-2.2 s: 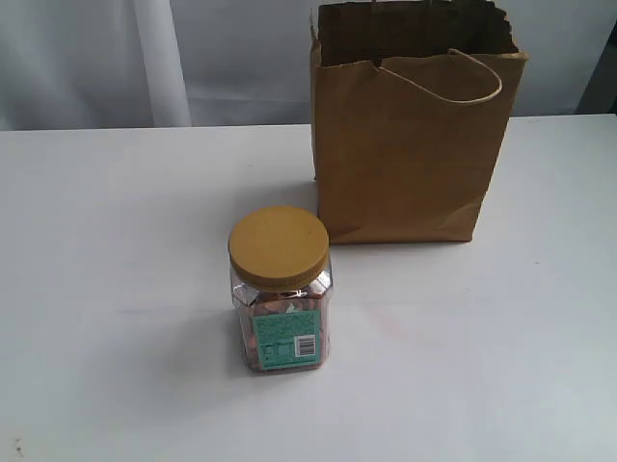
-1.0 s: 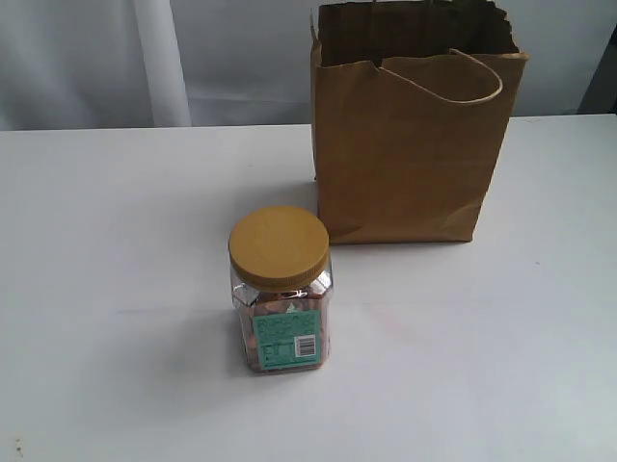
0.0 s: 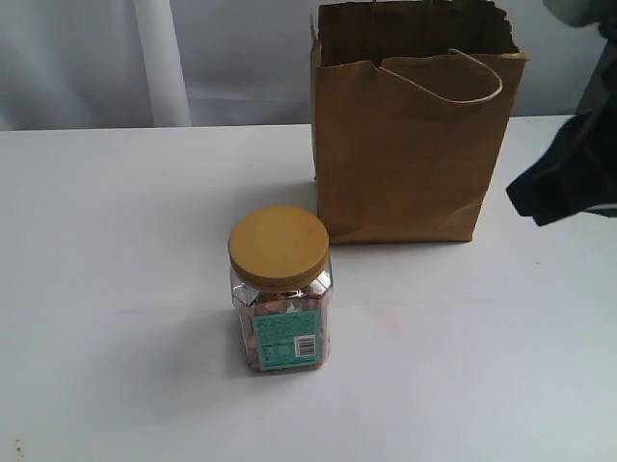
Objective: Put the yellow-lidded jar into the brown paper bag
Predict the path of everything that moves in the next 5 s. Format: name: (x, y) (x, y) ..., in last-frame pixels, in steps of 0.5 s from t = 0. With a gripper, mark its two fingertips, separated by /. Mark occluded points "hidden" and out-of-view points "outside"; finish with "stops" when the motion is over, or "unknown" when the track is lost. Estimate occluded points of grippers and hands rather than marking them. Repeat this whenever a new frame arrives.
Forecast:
robot's right gripper: (523, 194)/(523, 194) (312, 164)/(312, 164) (266, 247)/(266, 247) (231, 266)/(296, 228) (204, 269)/(311, 217) (204, 208)/(315, 177) (212, 242)/(312, 206) (224, 261)/(317, 222) (236, 274)/(332, 239) (239, 283)/(332, 249) outside

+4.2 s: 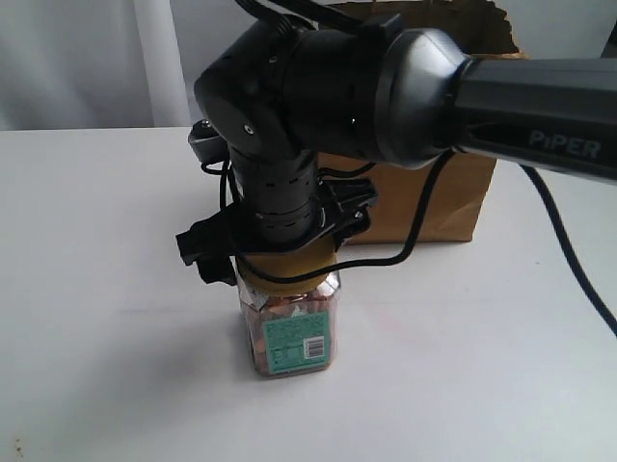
yellow-lidded clear jar: (288, 293) hidden hidden hidden hidden (424, 35) hidden hidden hidden hidden hidden
robot's right gripper: (234, 279)/(329, 246) (233, 250)/(333, 214) outside outside outside (371, 17)/outside (356, 77)/(432, 60) (364, 124)/(433, 108) (363, 126)/(431, 110) (361, 128)/(428, 112) (356, 128)/(425, 113)

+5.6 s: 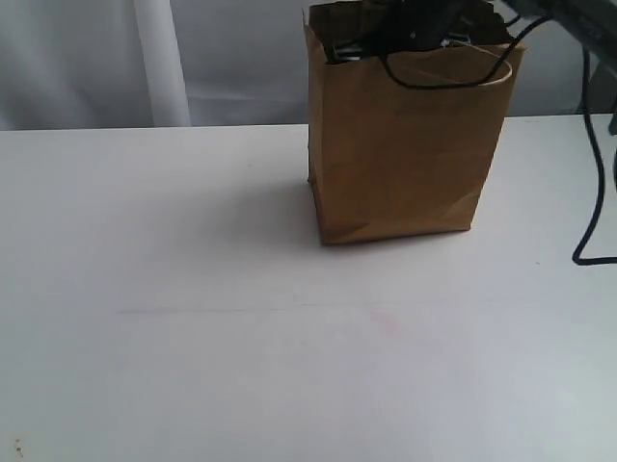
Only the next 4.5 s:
robot's right gripper: (338, 102)/(410, 92) (370, 15)/(383, 15) outside (452, 9)/(452, 9) (583, 221)/(583, 221) (577, 275)/(577, 275) outside outside outside outside

